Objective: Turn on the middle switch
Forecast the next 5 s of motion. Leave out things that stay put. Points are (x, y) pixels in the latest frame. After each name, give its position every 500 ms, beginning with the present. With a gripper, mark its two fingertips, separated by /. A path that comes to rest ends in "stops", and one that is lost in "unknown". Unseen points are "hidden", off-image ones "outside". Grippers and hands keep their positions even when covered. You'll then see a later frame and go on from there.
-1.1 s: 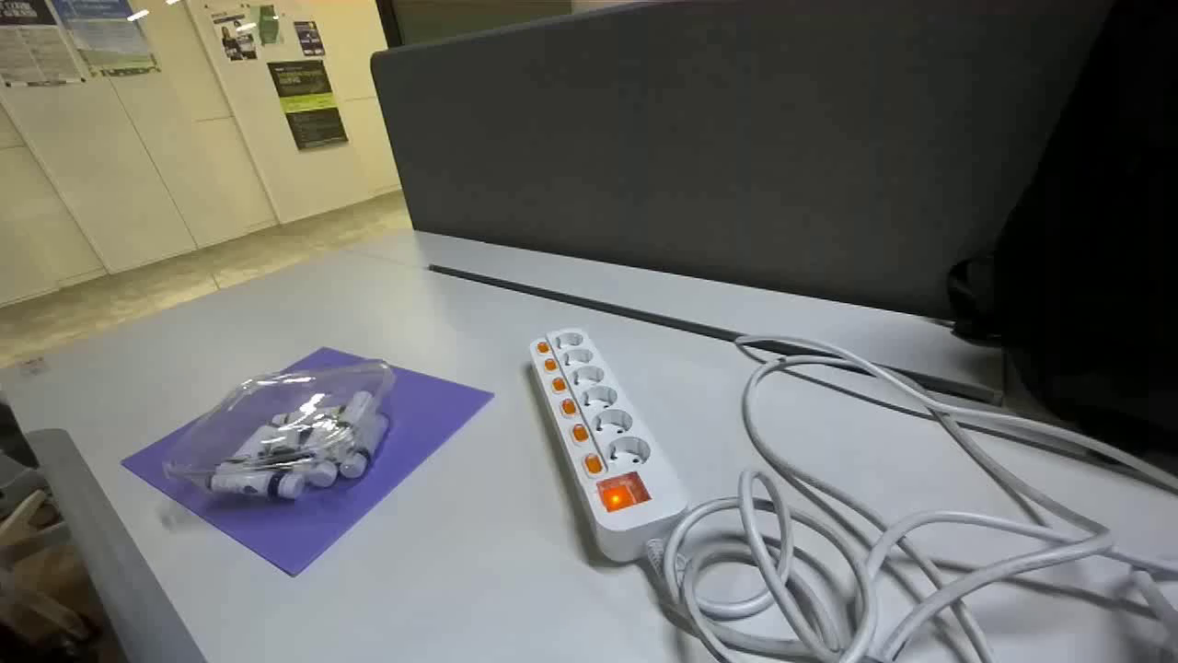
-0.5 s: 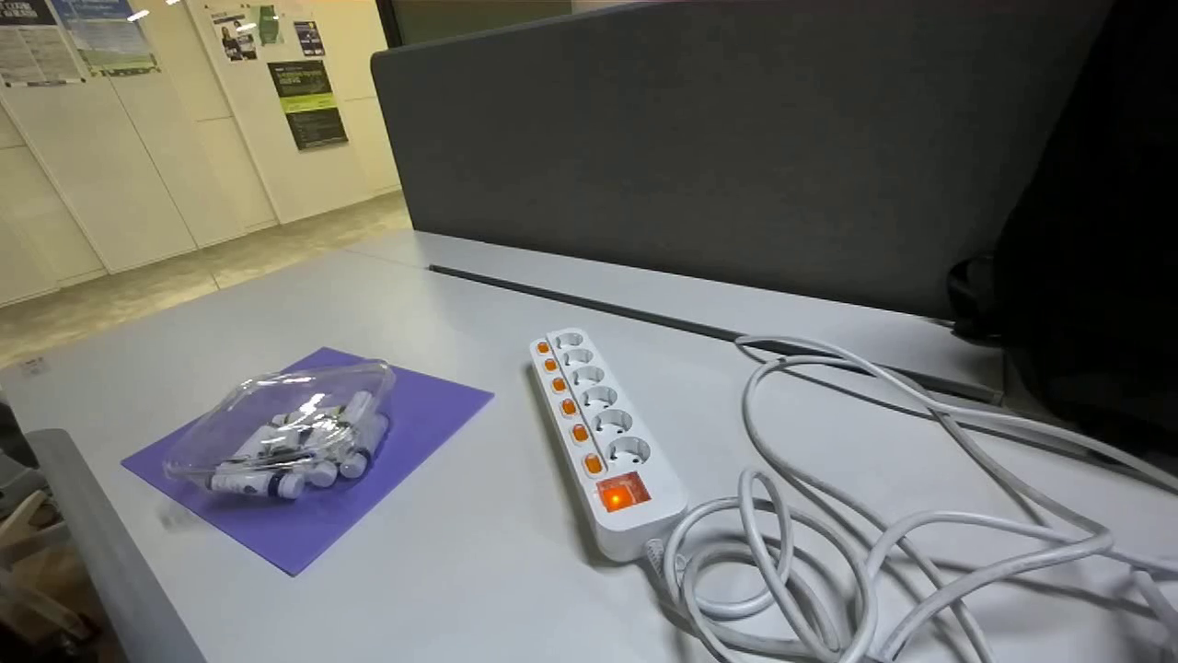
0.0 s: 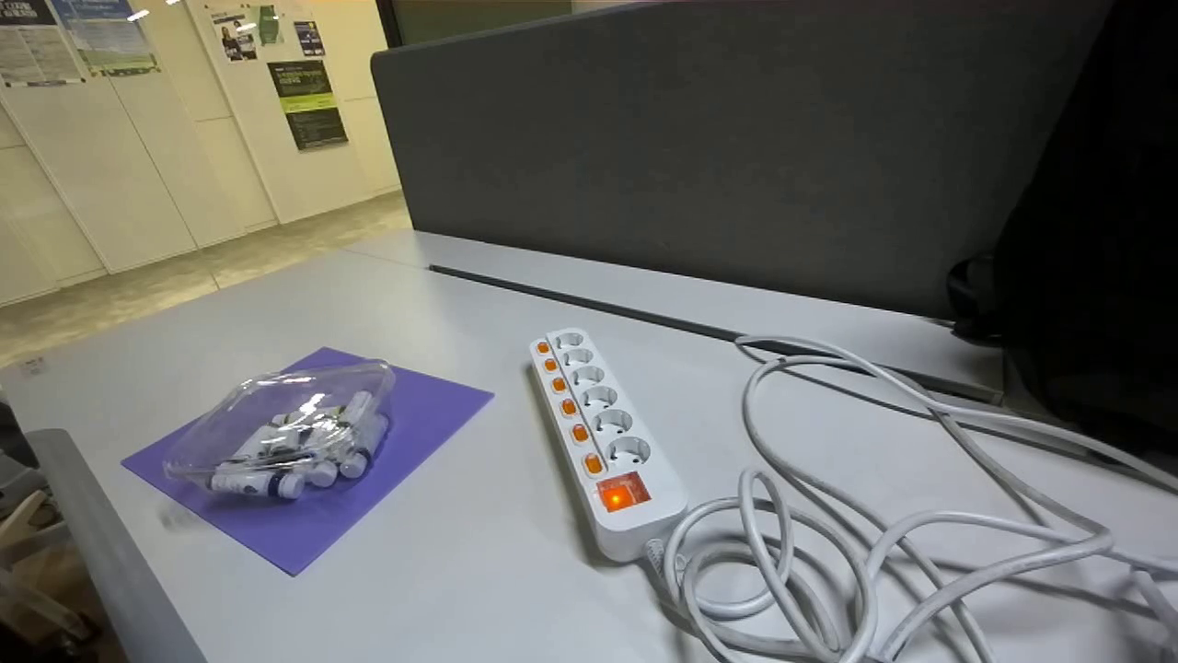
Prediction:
black robot gripper: outside (444, 228)/(515, 269) (525, 305)/(591, 356) (538, 329)/(596, 377) (542, 332)/(594, 374) (550, 348)/(586, 379) (558, 374)/(572, 386) (562, 389)/(568, 393) stops

